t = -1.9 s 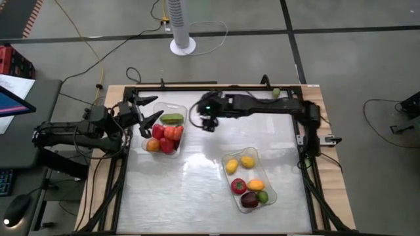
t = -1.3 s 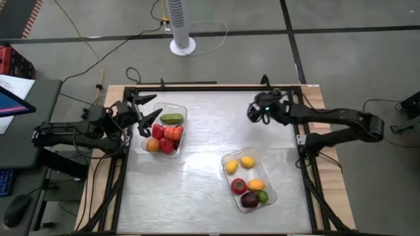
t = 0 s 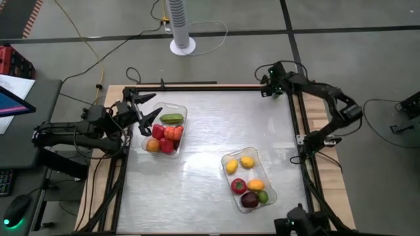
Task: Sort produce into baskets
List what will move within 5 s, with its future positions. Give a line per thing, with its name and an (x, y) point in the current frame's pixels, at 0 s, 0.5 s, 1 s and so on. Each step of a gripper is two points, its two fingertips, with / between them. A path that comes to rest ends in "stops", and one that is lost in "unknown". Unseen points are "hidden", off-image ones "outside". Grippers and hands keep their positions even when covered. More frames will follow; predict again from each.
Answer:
small green fruit: (276, 93) hidden (275, 95) (275, 97) (276, 97) (277, 100) (277, 102) (278, 103) (277, 105) (277, 106) hidden
robot's right gripper: (268, 90)/(279, 88) (267, 97)/(278, 94) (268, 91)/(276, 89) (271, 91)/(272, 90) (269, 95)/(274, 92) (272, 99)/(280, 95) (271, 100)/(279, 95) (276, 103)/(284, 98) (276, 106)/(282, 101) (271, 116)/(276, 111) (249, 143)/(252, 136)

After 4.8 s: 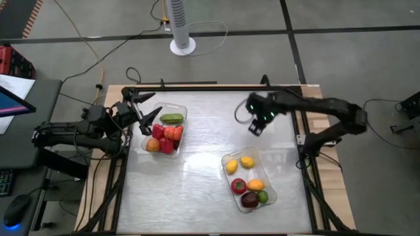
small green fruit: hidden (249, 167) (241, 175) stops
robot's left gripper: (155, 94)/(162, 106) (156, 97)/(161, 111) (165, 101)/(168, 114) (155, 107)/(158, 121) (147, 108)/(151, 120) (154, 116)/(156, 129) (155, 113)/(160, 124) (158, 117)/(163, 128) stops
robot's right gripper: (258, 124)/(262, 118) (246, 171)/(246, 161) (246, 167)/(247, 154) (259, 154)/(260, 141) (269, 143)/(269, 131) (266, 149)/(264, 136) (262, 142)/(263, 130) stops

